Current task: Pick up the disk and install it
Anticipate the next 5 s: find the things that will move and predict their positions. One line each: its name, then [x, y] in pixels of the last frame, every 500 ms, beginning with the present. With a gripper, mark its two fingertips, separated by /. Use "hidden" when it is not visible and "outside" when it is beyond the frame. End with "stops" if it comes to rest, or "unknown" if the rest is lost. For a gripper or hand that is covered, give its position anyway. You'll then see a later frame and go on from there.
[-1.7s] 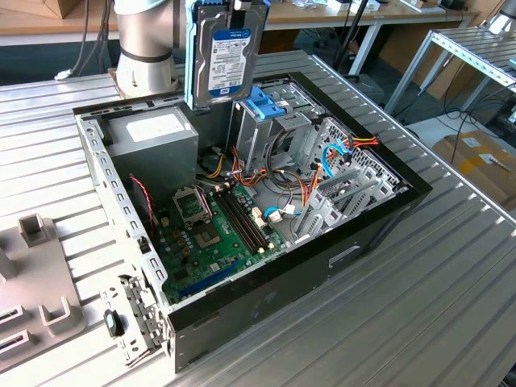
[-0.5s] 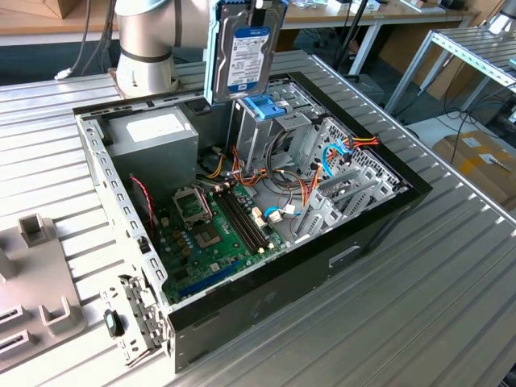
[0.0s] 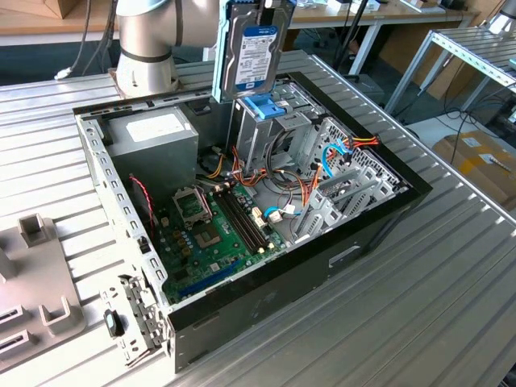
hard disk in blue caddy: [254, 48] [264, 46] [273, 45] [281, 44] [284, 43] [286, 43] [287, 43] [288, 44] [290, 46] stops
gripper: [259, 17]/[268, 25] [268, 16]/[278, 23] [278, 15]/[288, 22] [285, 14]/[295, 21] [290, 13]/[300, 21] [291, 13]/[301, 21] [291, 14]/[301, 21] [293, 15]/[303, 22] [294, 16]/[304, 23] stops

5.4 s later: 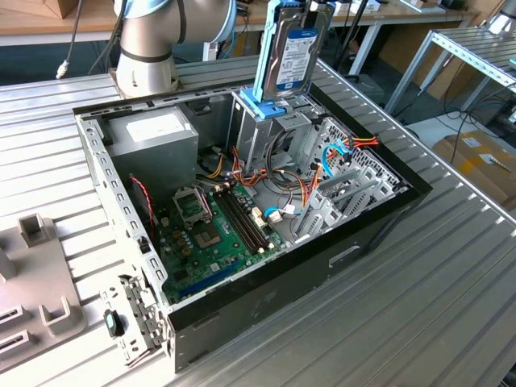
hard disk in blue caddy: [293, 50] [293, 50] [294, 50] [295, 51] [298, 53] [300, 55] [303, 57] [306, 60] [309, 63] [312, 65] [316, 68]
gripper: [299, 19]/[309, 27] [299, 19]/[309, 27] [299, 20]/[309, 27] [300, 21]/[311, 28] [302, 22]/[313, 29] [305, 24]/[316, 31] [308, 26]/[319, 34] [311, 28]/[322, 36] [315, 31]/[326, 39] [319, 34]/[330, 42] [322, 36]/[333, 44]

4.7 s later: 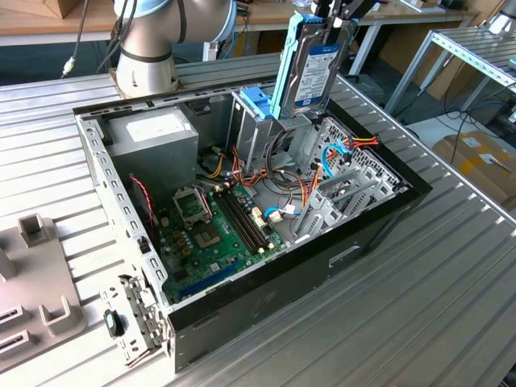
hard disk in blue caddy: [314, 66] [317, 69] [320, 72] [323, 75] [326, 78] [329, 81] [330, 81] [330, 81] [332, 77] stops
gripper: [320, 35]/[331, 43] [323, 37]/[335, 45] [327, 40]/[339, 48] [331, 43]/[343, 51] [335, 46]/[347, 54] [338, 48]/[350, 57] [338, 48]/[350, 57] [338, 48]/[351, 57] [340, 43]/[353, 52] [342, 39]/[354, 48] [342, 39]/[355, 48]

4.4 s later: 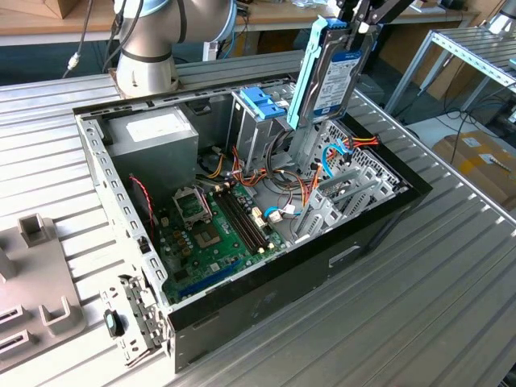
hard disk in blue caddy: [333, 73] [335, 75] [338, 77] [340, 79] [343, 83] [348, 87] [354, 92] [357, 95] [359, 97] stops
gripper: [342, 40]/[354, 48] [342, 39]/[354, 48] [344, 41]/[357, 49] [348, 44]/[361, 53] [355, 49]/[368, 58] [360, 53]/[374, 62] [366, 57]/[380, 67] [371, 60]/[385, 70] stops

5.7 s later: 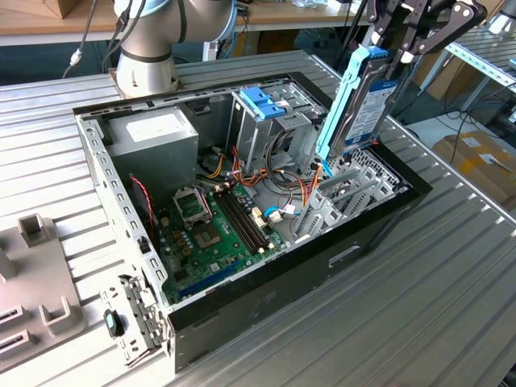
hard disk in blue caddy: [364, 102] [365, 103] [366, 104] [366, 104] [365, 106] [365, 107] [366, 110] [369, 113] [370, 114] stops
gripper: [378, 66]/[393, 76] [380, 67]/[394, 77] [380, 67]/[395, 78] [380, 68]/[395, 78] [380, 69]/[395, 79] [379, 72]/[394, 82] [382, 75]/[397, 86] [384, 78]/[400, 88] stops

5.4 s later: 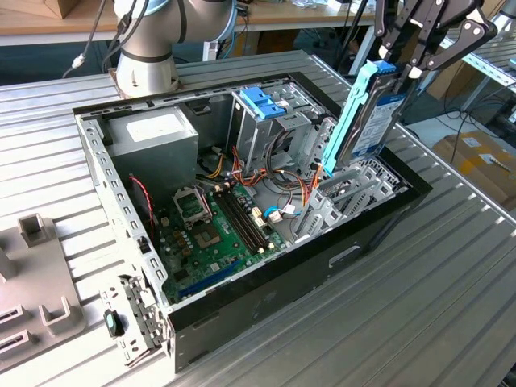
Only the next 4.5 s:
hard disk in blue caddy: [372, 116] [370, 118] [369, 120] [369, 123] [370, 125] [371, 127] [371, 129] [370, 133] [367, 137] [366, 139]
gripper: [386, 80]/[401, 90] [384, 82]/[400, 93] [383, 85]/[398, 95] [383, 85]/[398, 96] [382, 86]/[397, 97] [384, 87]/[399, 98] [387, 91]/[402, 102] [384, 98]/[399, 109] [382, 101]/[397, 112] [381, 104]/[395, 115]

